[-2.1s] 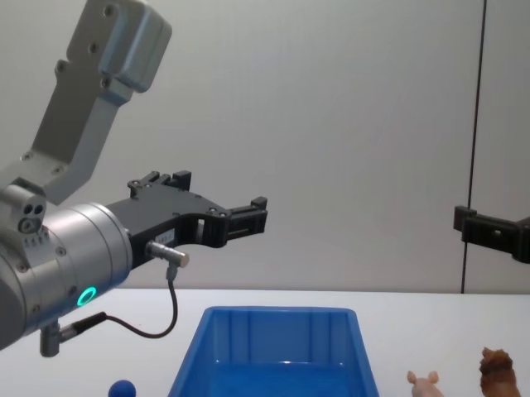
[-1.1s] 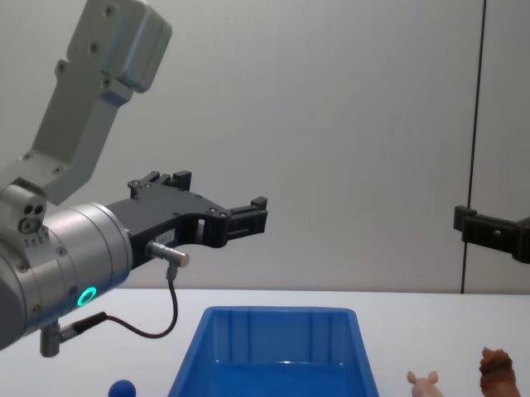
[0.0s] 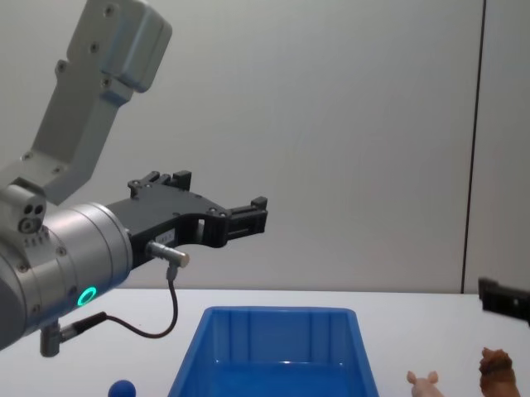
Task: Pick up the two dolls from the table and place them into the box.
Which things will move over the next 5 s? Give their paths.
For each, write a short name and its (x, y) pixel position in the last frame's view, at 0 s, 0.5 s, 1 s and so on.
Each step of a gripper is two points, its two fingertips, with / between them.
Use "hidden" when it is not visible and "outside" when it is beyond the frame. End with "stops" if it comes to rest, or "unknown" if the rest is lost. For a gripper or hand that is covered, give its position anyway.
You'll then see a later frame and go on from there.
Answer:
brown lion figurine: (499, 385) (499, 385) (499, 385) (498, 384) (492, 374) (468, 328) (385, 344) (289, 379) (250, 393) stops
robot's right gripper: (480, 292)/outside (478, 346)/outside (473, 391)/outside outside outside (463, 349)/(485, 346) (400, 313)/(421, 308) (329, 317)/(358, 308) (308, 331)/(369, 312) (353, 331)/(422, 315) (395, 356)/(466, 340)

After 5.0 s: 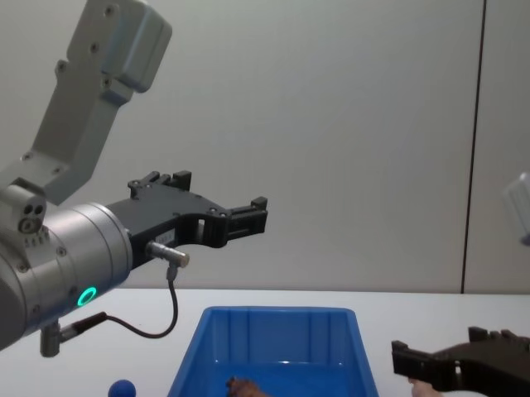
brown lion figurine: (249, 395) (249, 395) (249, 395) (249, 395) (249, 395) (249, 395) (242, 395) (229, 395) stops
pink pig figurine: (426, 395) hidden (425, 395) (423, 385) (414, 323) (368, 280) (301, 363) (289, 381) stops
robot's left gripper: (184, 178)/(255, 203) (184, 178)/(255, 203) (184, 178)/(255, 203) (184, 178)/(255, 203) (184, 178)/(255, 203) (184, 178)/(255, 203) (184, 178)/(255, 203) (184, 178)/(255, 203) (184, 178)/(255, 203) (166, 195)/(236, 217) (122, 233)/(192, 249)
robot's right gripper: (395, 356)/(466, 340) outside/(469, 381) outside outside (402, 337)/(430, 329) (350, 297)/(377, 290) (303, 321)/(359, 304) (329, 329)/(397, 310) (393, 329)/(466, 315) (417, 330)/(492, 317) (425, 331)/(500, 318)

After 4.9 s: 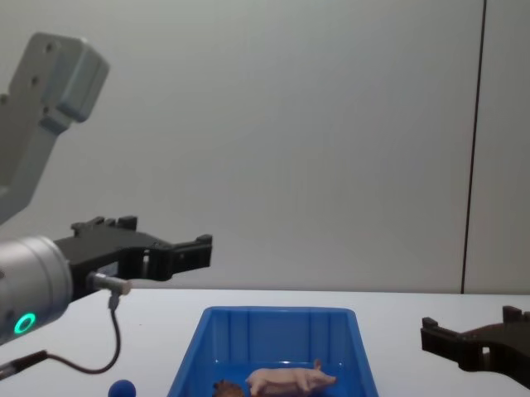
blue rounded toy: (122, 395) (122, 395) (122, 395) hidden hidden hidden (123, 391) (133, 359) (169, 297) (244, 360) (294, 392)
robot's left gripper: (129, 224)/(200, 242) (106, 272)/(174, 284) (91, 311)/(157, 320) (83, 343)/(147, 352) (81, 367)/(144, 378) (100, 384)/(145, 394) (117, 390)/(136, 395) (129, 345)/(143, 349) (168, 274)/(179, 278) (223, 232)/(246, 241) (272, 212)/(318, 229)

